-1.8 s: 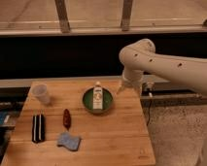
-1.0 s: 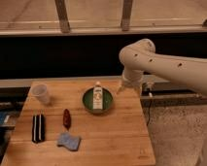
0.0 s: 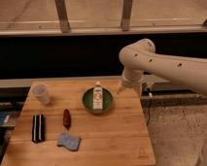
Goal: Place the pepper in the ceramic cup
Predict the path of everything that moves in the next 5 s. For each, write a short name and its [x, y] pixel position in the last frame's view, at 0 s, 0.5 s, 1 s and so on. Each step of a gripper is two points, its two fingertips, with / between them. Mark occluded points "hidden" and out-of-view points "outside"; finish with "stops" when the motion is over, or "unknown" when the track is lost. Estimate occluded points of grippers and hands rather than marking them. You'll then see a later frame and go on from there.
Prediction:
robot's right gripper: [118, 94]/[138, 95] [117, 92]/[137, 93] [98, 88]/[118, 87] [76, 94]/[96, 90] [76, 93]/[96, 90] [71, 102]/[90, 96] [60, 111]/[78, 102] [56, 116]/[74, 107] [57, 119]/[74, 111] [56, 120]/[73, 112] [57, 122]/[73, 114]

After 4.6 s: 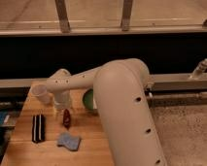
dark red pepper: [67, 119] [67, 119] [67, 119] [66, 119] [66, 120] [66, 119] [65, 112] [58, 95] [50, 84] [44, 81] [40, 80]
robot's right gripper: [56, 120]/[73, 112] [57, 121]/[73, 114] [55, 120]/[72, 112] [57, 119]/[71, 112] [63, 117]/[65, 115] [64, 116]/[66, 115] [63, 106]/[65, 105] [56, 88]/[57, 87] [48, 77]/[50, 76] [41, 74]/[43, 73] [36, 74]/[38, 74]

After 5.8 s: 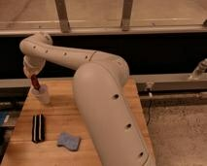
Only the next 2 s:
dark red pepper: [35, 82] [34, 82] [34, 83] [36, 87] [40, 93]
robot's right gripper: [31, 76]/[33, 75] [28, 77]/[30, 76] [25, 78]/[33, 74] [20, 81]/[39, 71] [22, 80]/[41, 69]

